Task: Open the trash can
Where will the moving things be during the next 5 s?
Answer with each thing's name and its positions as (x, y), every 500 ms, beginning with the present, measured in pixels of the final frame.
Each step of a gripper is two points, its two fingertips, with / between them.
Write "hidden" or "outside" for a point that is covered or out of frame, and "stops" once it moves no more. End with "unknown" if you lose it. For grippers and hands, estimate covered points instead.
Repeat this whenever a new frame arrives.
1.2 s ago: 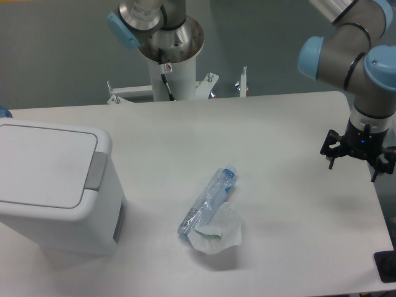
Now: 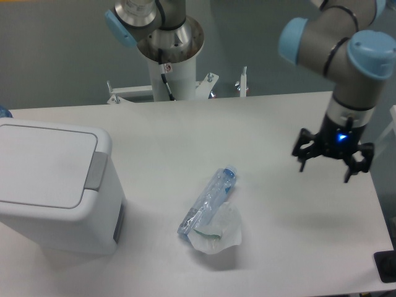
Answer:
gripper: (344, 178)/(303, 168) (284, 192)/(244, 183) (214, 194)/(170, 184) (167, 201)/(119, 188) (150, 201)/(103, 187) (147, 188)/(102, 174) (147, 189)/(102, 176) (148, 190)/(102, 177) (148, 191)/(103, 178) (148, 191)/(103, 178) (151, 191)/(106, 179)

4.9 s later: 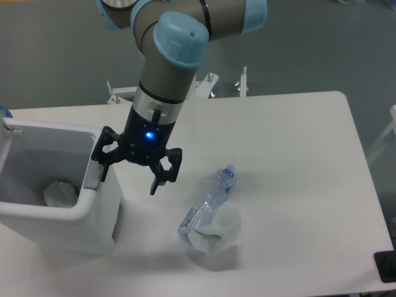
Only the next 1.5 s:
gripper: (151, 191)/(106, 179) (159, 192)/(113, 181) (209, 191)/(165, 185) (268, 190)/(227, 183)

